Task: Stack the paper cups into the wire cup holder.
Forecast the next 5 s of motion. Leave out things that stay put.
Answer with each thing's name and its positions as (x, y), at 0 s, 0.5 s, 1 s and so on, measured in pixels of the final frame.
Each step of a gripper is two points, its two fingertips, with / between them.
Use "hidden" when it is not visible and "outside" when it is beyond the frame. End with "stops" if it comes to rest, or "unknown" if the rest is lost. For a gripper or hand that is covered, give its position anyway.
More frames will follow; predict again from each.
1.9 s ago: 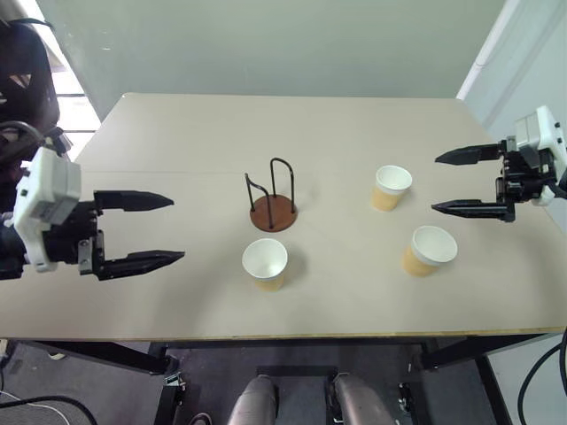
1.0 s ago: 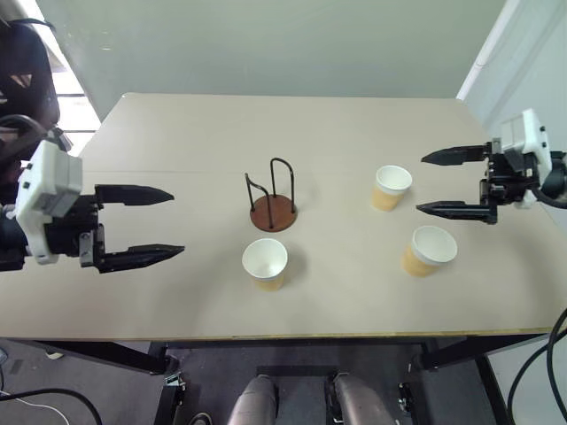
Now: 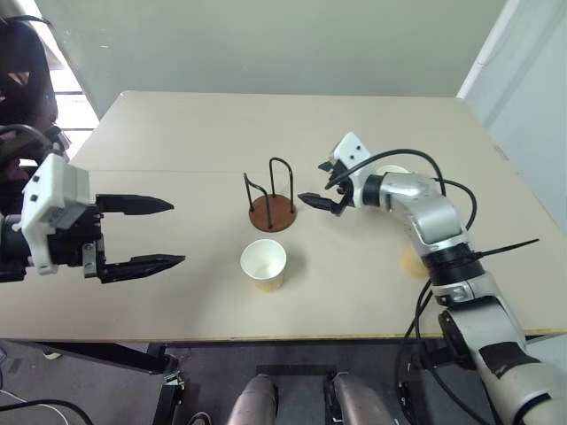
wire cup holder with wooden base: (271, 200) (271, 200) (271, 200) (304, 199) (323, 226) (312, 270) (306, 293) (305, 287) (307, 286) stops
left gripper: (175, 207)/(186, 258) (172, 209)/(184, 259) (167, 209)/(181, 259) (167, 207)/(181, 258) (177, 203)/(188, 253) (180, 202)/(189, 252) (180, 201)/(189, 252) (180, 203)/(189, 252) (179, 205)/(188, 254) (178, 204)/(188, 254) (176, 185)/(187, 239)
right gripper: (317, 166)/(297, 196) (299, 169)/(280, 196) (291, 182)/(287, 188) (324, 185)/(321, 188) (343, 206)/(341, 211) (334, 243)/(334, 249) (325, 262)/(326, 268) (322, 256)/(323, 262) (322, 254)/(324, 260) (318, 243)/(326, 269) (371, 189)/(381, 236)

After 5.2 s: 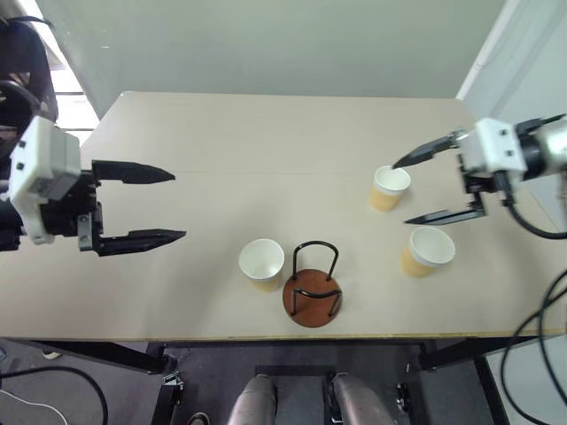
tan and white paper cup: (428, 251) (428, 251) (428, 251) (428, 251) (428, 251) (419, 228) (382, 219) (341, 247) (325, 261) (313, 275) (313, 275)
left gripper: (175, 178)/(186, 233) (190, 199)/(196, 255) (206, 221)/(206, 278) (222, 231)/(217, 287) (215, 234)/(213, 289) (211, 233)/(208, 288) (208, 235)/(206, 289) (206, 237)/(204, 290) (205, 235)/(204, 288) (205, 229)/(204, 284) (198, 202)/(201, 263)
right gripper: (392, 167)/(403, 222) (418, 195)/(428, 246) (409, 217)/(418, 264) (418, 226)/(429, 274) (420, 254)/(418, 271) (424, 236)/(416, 247) (398, 224)/(387, 240) (358, 250)/(347, 267) (339, 252)/(338, 281) (334, 223)/(348, 279) (380, 157)/(379, 201)

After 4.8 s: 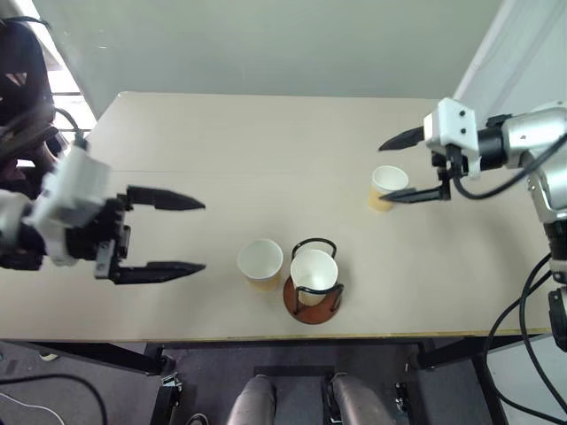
tan and white paper cup: (390, 188) (390, 188) (390, 188) (393, 186) (366, 183) (336, 220) (325, 244) (320, 255) (310, 269) stops
left gripper: (206, 206)/(206, 267) (187, 196)/(193, 257) (171, 195)/(183, 257) (169, 194)/(182, 255) (176, 192)/(187, 251) (179, 190)/(189, 248) (179, 193)/(189, 251) (183, 198)/(191, 256) (196, 220)/(200, 275) (248, 250)/(241, 301) (260, 251)/(247, 297)
right gripper: (377, 150)/(378, 197) (383, 169)/(380, 207) (386, 184)/(382, 207) (391, 188)/(385, 199) (387, 182)/(371, 202) (360, 219)/(343, 242) (338, 245)/(328, 263) (330, 244)/(330, 271) (322, 212)/(340, 268) (398, 171)/(407, 230) (438, 174)/(440, 239)

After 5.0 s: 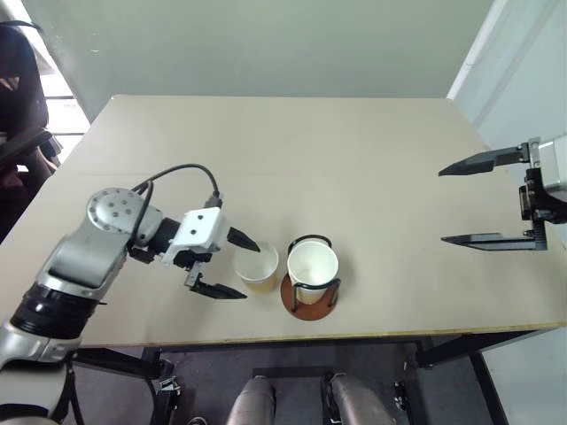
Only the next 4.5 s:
wire cup holder with wooden base: (308, 281) (312, 280) (315, 280) (318, 280) stops
tan and white paper cup: (309, 275) (313, 275) (317, 274) (319, 274) (322, 275) stops
tan and white paper cup: (310, 269) (314, 269) (318, 268) (321, 269) (324, 270) stops
tan and white paper cup: (253, 267) (254, 243) (255, 220) (274, 198) (303, 221) (324, 243) (325, 245) (325, 251) (326, 258) (326, 266)
left gripper: (260, 251)/(247, 297) (257, 235)/(251, 267) (254, 220)/(254, 238) (268, 205)/(274, 217) (295, 229)/(296, 241) (314, 253)/(312, 263) (314, 255)/(313, 263) (294, 235)/(291, 253) (268, 209)/(264, 241) (242, 184)/(237, 229)
right gripper: (438, 174)/(440, 239) (444, 184)/(447, 250) (450, 193)/(455, 262) (462, 191)/(461, 263) (475, 195)/(467, 267) (485, 200)/(470, 274) (488, 200)/(472, 274) (499, 198)/(482, 266) (513, 196)/(494, 257) (527, 194)/(506, 247)

